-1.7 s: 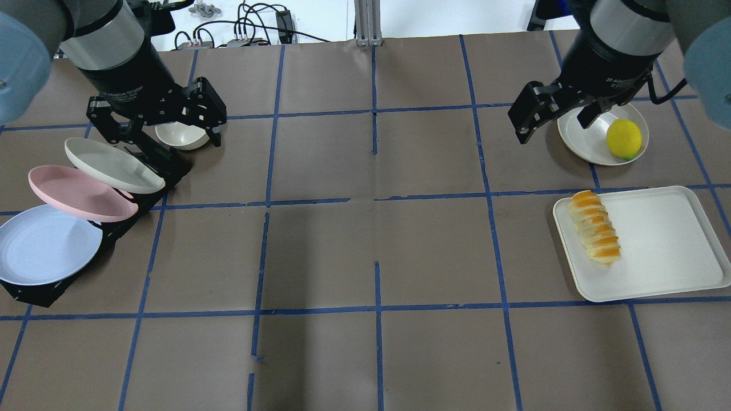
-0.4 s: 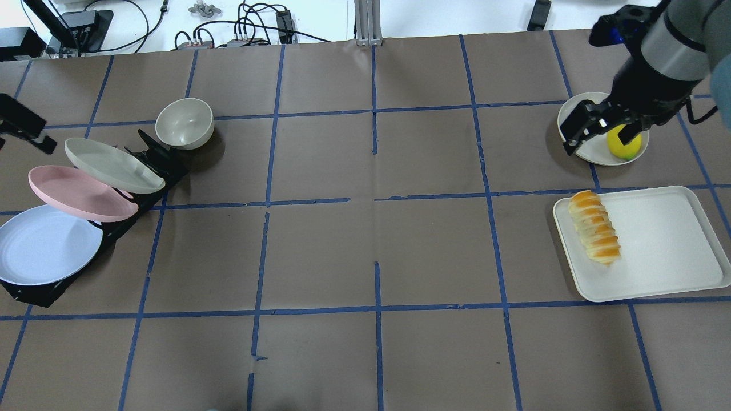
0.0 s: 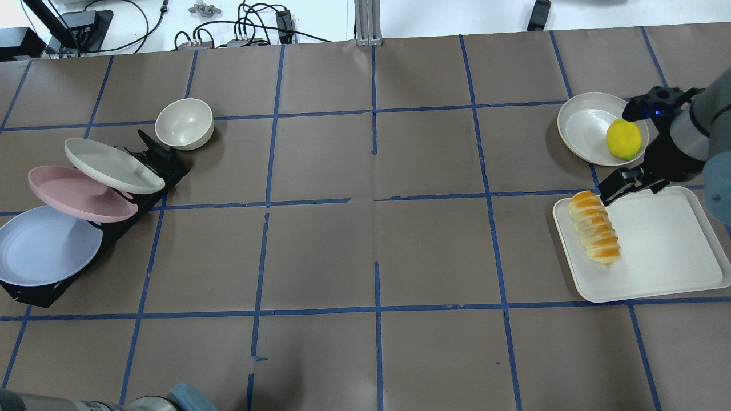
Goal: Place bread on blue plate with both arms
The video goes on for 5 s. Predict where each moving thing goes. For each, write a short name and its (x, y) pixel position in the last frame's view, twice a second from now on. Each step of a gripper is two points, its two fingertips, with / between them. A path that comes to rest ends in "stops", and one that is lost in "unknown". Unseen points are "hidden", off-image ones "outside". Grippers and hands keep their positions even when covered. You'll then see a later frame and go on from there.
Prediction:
blue plate: (47, 244) (47, 244) (47, 244) (47, 244) (47, 244) (42, 245) (20, 241) (4, 233) (25, 211) (112, 166) (224, 130)
golden bread loaf: (595, 226) (595, 226) (595, 226) (595, 226) (595, 226) (595, 226) (595, 226) (595, 226) (596, 224) (600, 214) (605, 180)
robot's left gripper: outside outside outside outside/(15, 236) (5, 240)/(17, 239) (4, 235)/(6, 235) outside outside outside (64, 141)/(67, 141) (170, 111)/(173, 111)
robot's right gripper: (604, 199)/(650, 188) (591, 224)/(634, 214) (592, 218)/(632, 213) (588, 223)/(628, 221) (590, 221)/(631, 221) (585, 224)/(623, 225) (582, 222)/(619, 224) (578, 222)/(615, 225) (575, 224)/(607, 227) (593, 214)/(603, 215) (597, 179)/(603, 179)

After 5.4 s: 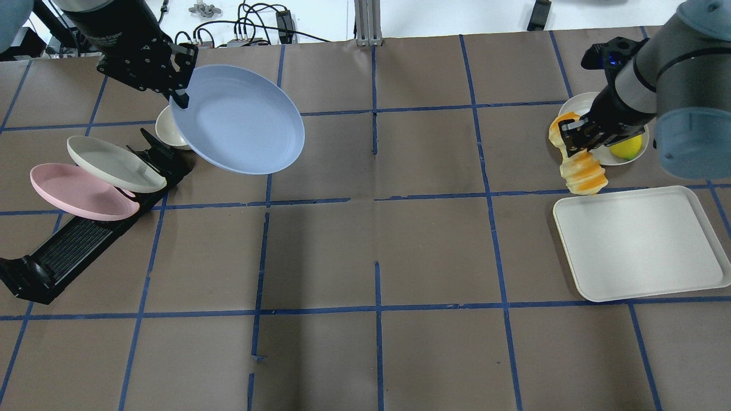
blue plate: (238, 119) (234, 123) (240, 129) (301, 145) (363, 162) (384, 180) (388, 200) stops
golden bread loaf: (577, 154) (514, 158) (498, 161) (499, 162) (501, 163) (500, 164) (499, 164) (426, 194) (393, 207) (396, 208) (404, 208)
robot's left gripper: (182, 104)/(185, 104) (177, 107)/(181, 107) (185, 115)/(189, 114) (233, 133)/(237, 133) (320, 154)/(323, 154) (342, 176)/(359, 173) (285, 155)/(329, 151) (176, 123)/(226, 125) (146, 119)/(203, 123) (143, 120)/(199, 123) (131, 121)/(190, 126)
robot's right gripper: (569, 153)/(575, 153) (504, 156)/(510, 156) (492, 159)/(497, 159) (492, 160)/(498, 160) (494, 162)/(500, 161) (494, 162)/(500, 162) (490, 163)/(495, 163) (424, 184)/(430, 184) (389, 201)/(394, 201) (381, 204)/(400, 203) (372, 195)/(414, 193)

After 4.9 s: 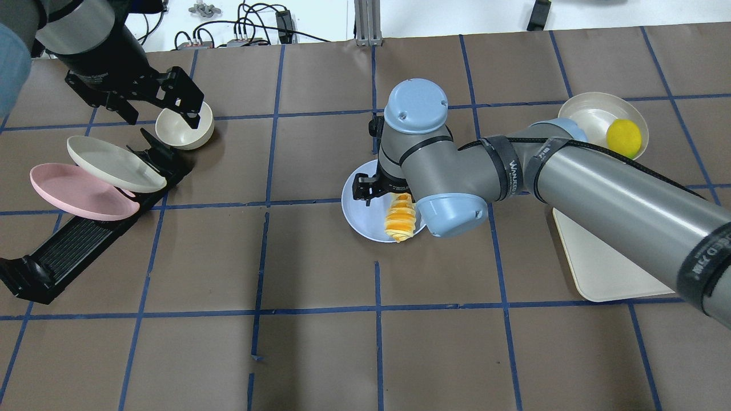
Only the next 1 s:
robot's left gripper: (137, 121)/(195, 124) (109, 116)/(168, 130) (113, 109)/(172, 122)
robot's right gripper: (371, 200)/(411, 198) (394, 151)/(439, 148) (457, 89)/(508, 87)

